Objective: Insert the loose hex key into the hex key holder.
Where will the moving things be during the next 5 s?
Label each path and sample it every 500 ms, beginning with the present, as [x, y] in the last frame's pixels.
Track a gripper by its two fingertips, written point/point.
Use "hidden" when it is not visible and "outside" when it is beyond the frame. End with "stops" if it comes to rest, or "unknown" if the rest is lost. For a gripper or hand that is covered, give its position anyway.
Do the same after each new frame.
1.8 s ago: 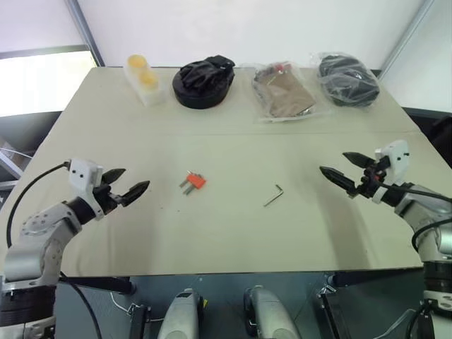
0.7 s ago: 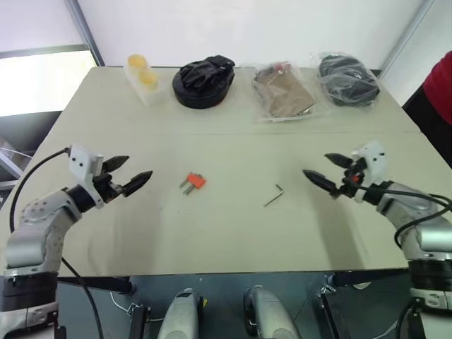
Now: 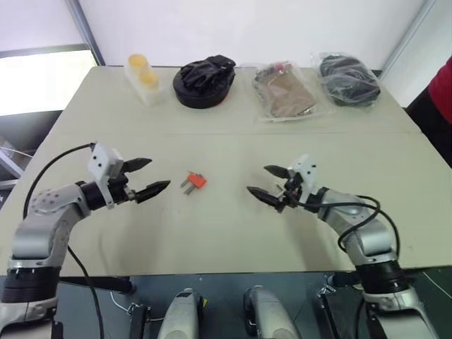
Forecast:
orange hex key holder: [194, 182] [194, 182] [194, 182] [194, 182] [194, 182] [193, 183] [200, 176] [209, 168] [214, 161] stops
left gripper: [153, 160]/[171, 181] [148, 169]/[167, 188] [148, 169]/[167, 187] [161, 174]/[179, 193] [157, 179]/[179, 196] [156, 181]/[180, 196] [172, 172]/[192, 187] [192, 161]/[207, 176] [209, 153]/[219, 168] [217, 158]/[221, 163] [220, 160]/[223, 163]
right gripper: [263, 167]/[246, 187] [285, 167]/[270, 187] [299, 170]/[282, 188] [250, 170]/[234, 191] [213, 177]/[197, 198] [202, 177]/[192, 191] [206, 169]/[200, 183] [213, 160]/[212, 174] [217, 153]/[219, 166] stops

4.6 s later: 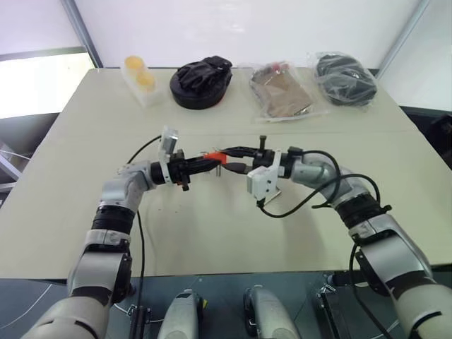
orange hex key holder: [215, 160] [215, 161] [215, 163] [216, 162] [218, 158] [217, 164] [216, 168] stops
silver hex key: [275, 196] [275, 196] [275, 196] [275, 196] [275, 196] [275, 196] [275, 196] hidden [273, 194] [262, 192] [251, 190]
right gripper: [220, 150]/[221, 165] [220, 152]/[222, 166] [220, 155]/[222, 168] [232, 150]/[230, 169] [261, 138]/[249, 168] [270, 165]/[254, 188] [277, 186]/[258, 203] [263, 173]/[246, 189] [275, 179]/[255, 196] [261, 178]/[248, 194] [248, 184]/[244, 190]

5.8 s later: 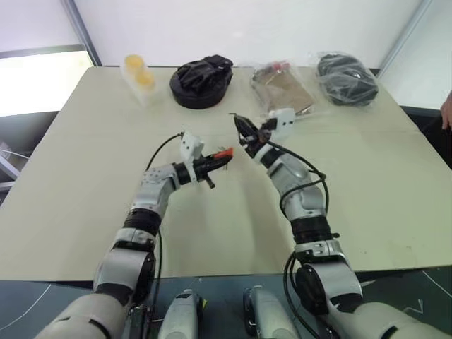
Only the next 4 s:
orange hex key holder: [223, 155] [228, 152] [229, 150] [230, 149] [229, 146] [228, 147] [226, 148] [226, 141] [226, 138]
silver hex key: [235, 125] [236, 123] [236, 123] [236, 123] [235, 121] [234, 123] [233, 126] [234, 132] [234, 136]
left gripper: [230, 154]/[232, 157] [235, 150]/[238, 153] [236, 148]/[239, 151] [237, 147]/[240, 149] [236, 144]/[239, 147] [235, 145]/[238, 148] [233, 146]/[236, 149] [232, 140]/[235, 143] [232, 137]/[234, 140]
right gripper: [237, 115]/[234, 117] [236, 113]/[233, 115] [236, 113]/[233, 115] [236, 112]/[234, 114] [236, 109]/[233, 112] [235, 112]/[232, 114] [234, 114]/[232, 117] [241, 117]/[228, 124] [245, 119]/[226, 129]

